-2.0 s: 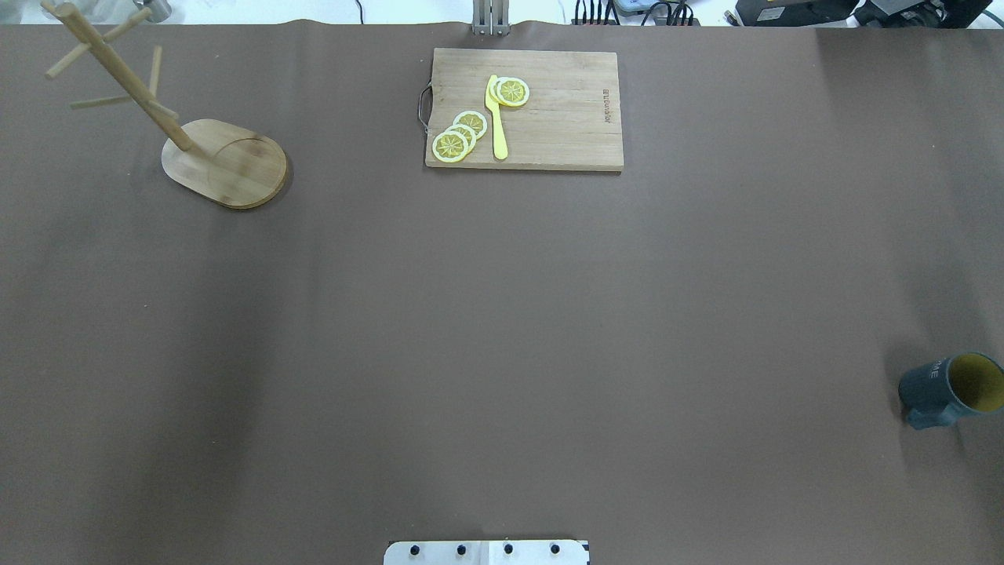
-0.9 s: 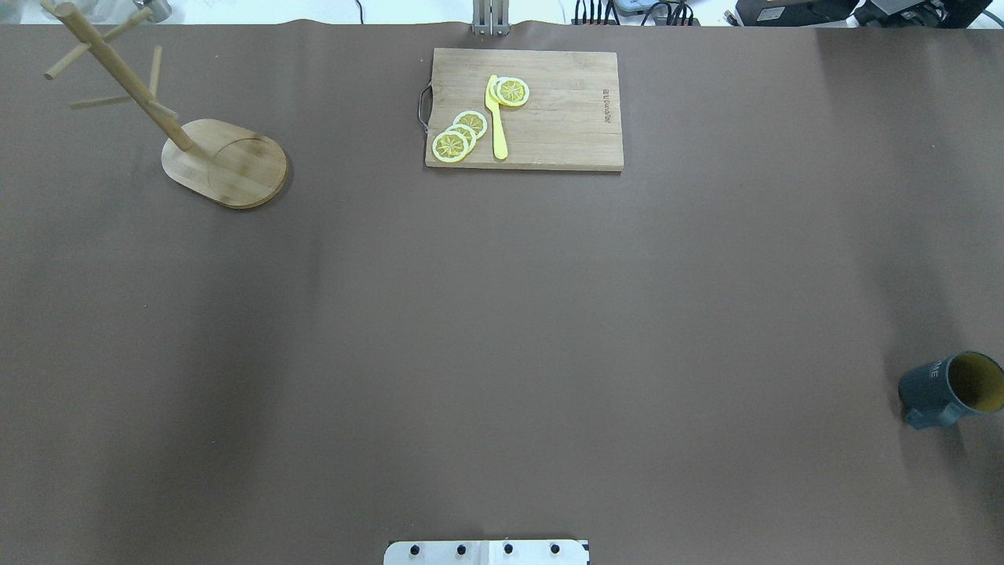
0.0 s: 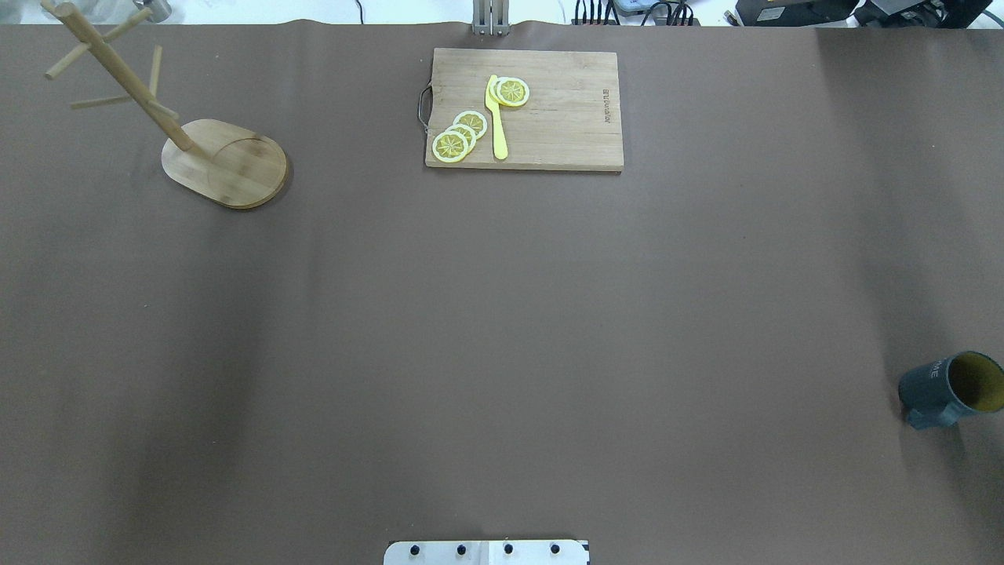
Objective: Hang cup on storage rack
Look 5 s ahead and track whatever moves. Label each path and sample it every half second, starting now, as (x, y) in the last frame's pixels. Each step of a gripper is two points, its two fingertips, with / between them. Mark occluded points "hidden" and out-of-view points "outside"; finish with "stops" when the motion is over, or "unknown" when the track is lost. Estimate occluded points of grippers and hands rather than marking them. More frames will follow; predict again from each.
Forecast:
blue mug with yellow interior: (952, 389) (952, 389) (952, 389) (952, 389) (950, 384) (944, 367) (906, 301) (810, 201) (655, 206) (539, 254) (502, 279)
robot's right gripper: outside outside (1001, 337)/outside (973, 366)/outside (975, 376)/outside (975, 360)/(978, 360) (942, 296)/(945, 296) (840, 206)/(843, 208) (692, 218)/(695, 220) (563, 271)/(565, 273) (516, 301)/(518, 303)

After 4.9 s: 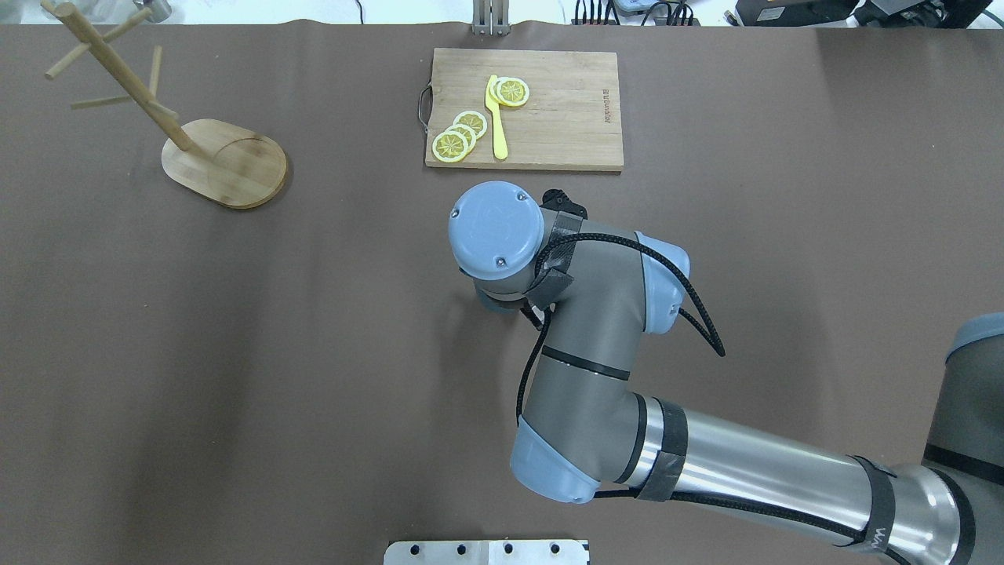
robot's left gripper: outside outside outside outside outside (163, 196)/(208, 221) (329, 251)/(373, 277) (401, 291)/(443, 317) (435, 292)/(466, 312) (438, 277)/(453, 285) (440, 271)/(455, 281)
robot's right gripper: (520, 292)/(522, 295) (513, 306)/(516, 310) (531, 263)/(564, 289) (653, 176)/(719, 194) (843, 140)/(916, 137) outside outside outside stops

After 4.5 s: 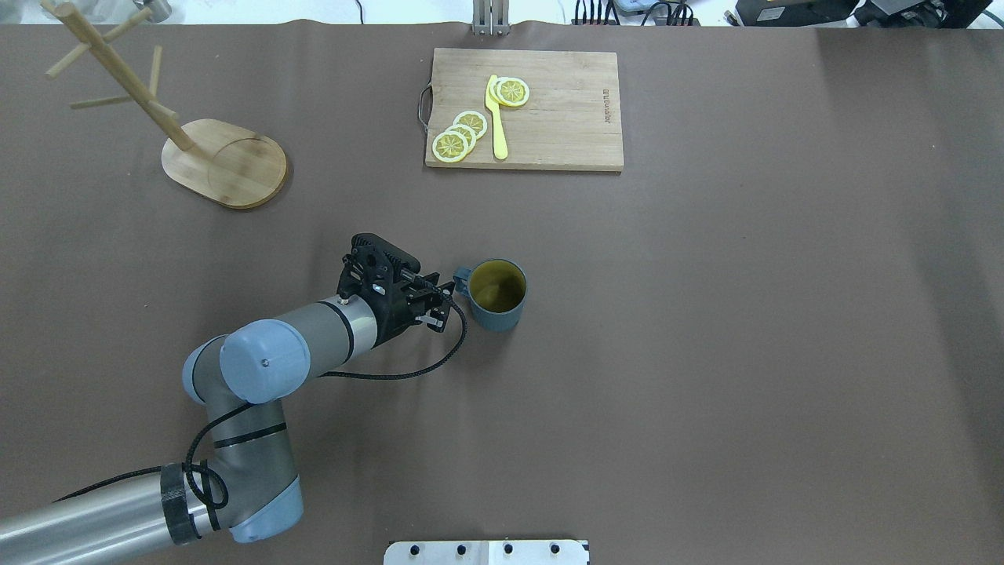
blue mug with yellow interior: (496, 293) (497, 293) (499, 293) (500, 293) (500, 293) (506, 291) (507, 285) (493, 256) (439, 180) (381, 98) (320, 34)
robot's left gripper: (439, 278)/(453, 286) (440, 271)/(455, 281) (436, 274)/(454, 285) (445, 273)/(463, 283) (453, 270)/(470, 281) (462, 268)/(479, 278) (468, 268)/(479, 275) (468, 247)/(471, 248) (419, 183)/(421, 183) (350, 120)/(351, 118) (323, 63)/(323, 60)

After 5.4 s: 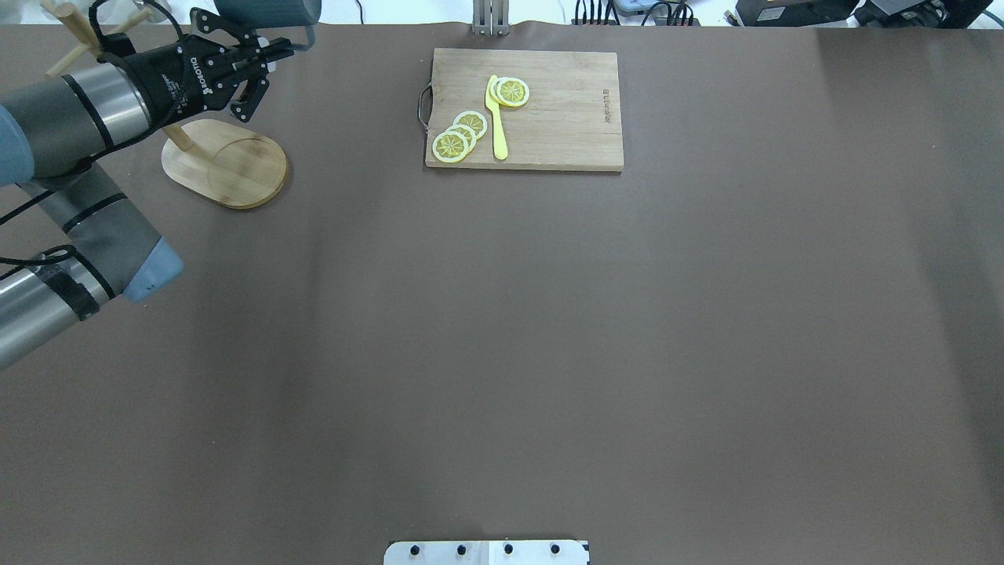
blue mug with yellow interior: (268, 8) (228, 6) (190, 5) (175, 6) (162, 12) (161, 22) (173, 36) (168, 40) (164, 41) stops
robot's left gripper: (289, 46)/(288, 43) (260, 25)/(258, 22) (236, 25)/(234, 22) (220, 29)/(218, 27) (200, 45)/(197, 42) (202, 58)/(200, 56) (220, 76)/(218, 74) (214, 83)/(211, 81) (209, 85)/(207, 82) stops

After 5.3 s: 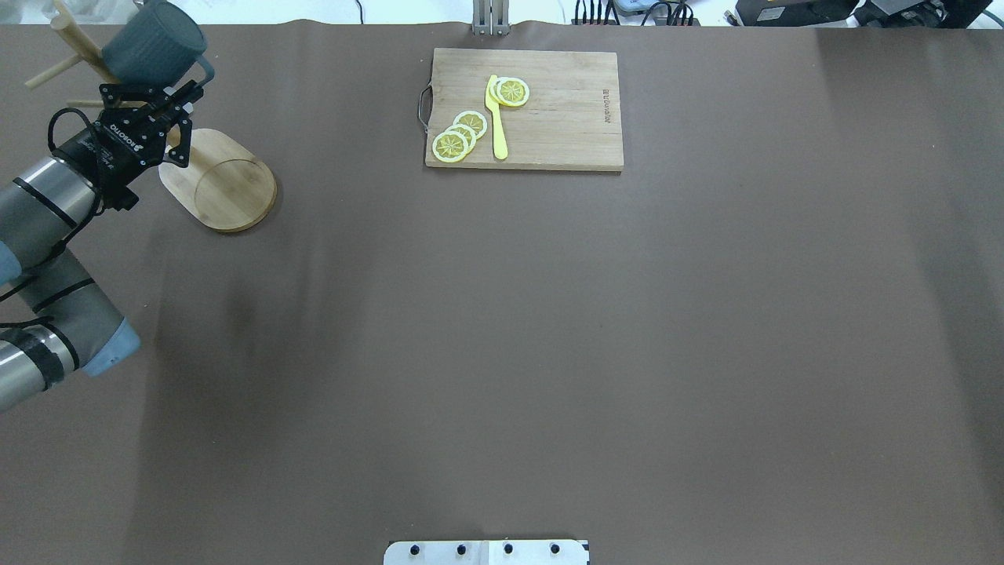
robot's left gripper: (201, 89)/(198, 87) (211, 108)/(177, 77) (212, 121)/(158, 70) (208, 114)/(149, 58) (221, 136)/(160, 71) (258, 209)/(223, 164) (222, 228)/(231, 220) (175, 231)/(216, 252) (108, 213)/(163, 251) outside/(32, 215) outside

